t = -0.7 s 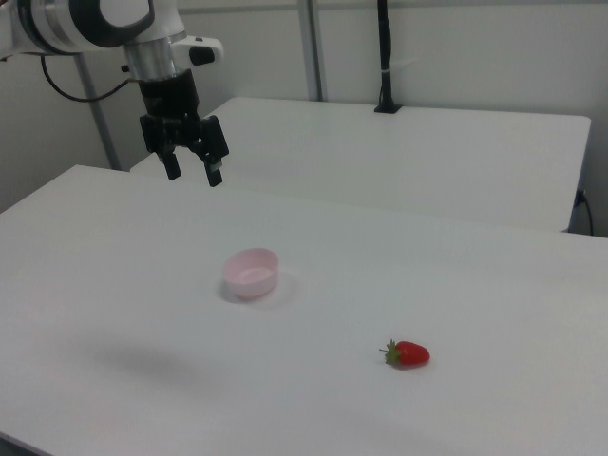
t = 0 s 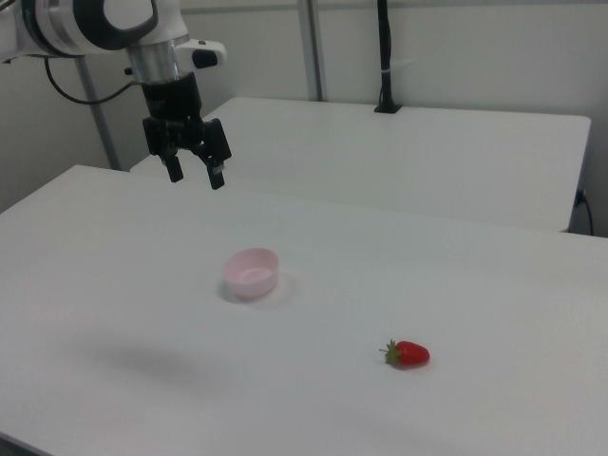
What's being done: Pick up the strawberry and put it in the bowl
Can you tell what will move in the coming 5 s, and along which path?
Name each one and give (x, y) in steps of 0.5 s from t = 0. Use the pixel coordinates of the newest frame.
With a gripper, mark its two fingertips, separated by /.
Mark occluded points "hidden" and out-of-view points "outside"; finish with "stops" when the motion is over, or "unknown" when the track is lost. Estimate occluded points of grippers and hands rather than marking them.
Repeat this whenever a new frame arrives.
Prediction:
red strawberry: (408, 354) (408, 354) (408, 354) (408, 354) (408, 354) (408, 354) (408, 354) (408, 354) (385, 331) (337, 283) (288, 247)
black robot gripper: (177, 180)/(219, 187) (178, 181)/(219, 188) (189, 185)/(229, 194) (226, 195)/(264, 207) (290, 209)/(325, 228) (334, 256)/(358, 275) (376, 304)/(390, 324) (401, 336)/(409, 355) (382, 324)/(389, 339) (334, 278)/(341, 290) (285, 243)/(293, 254)

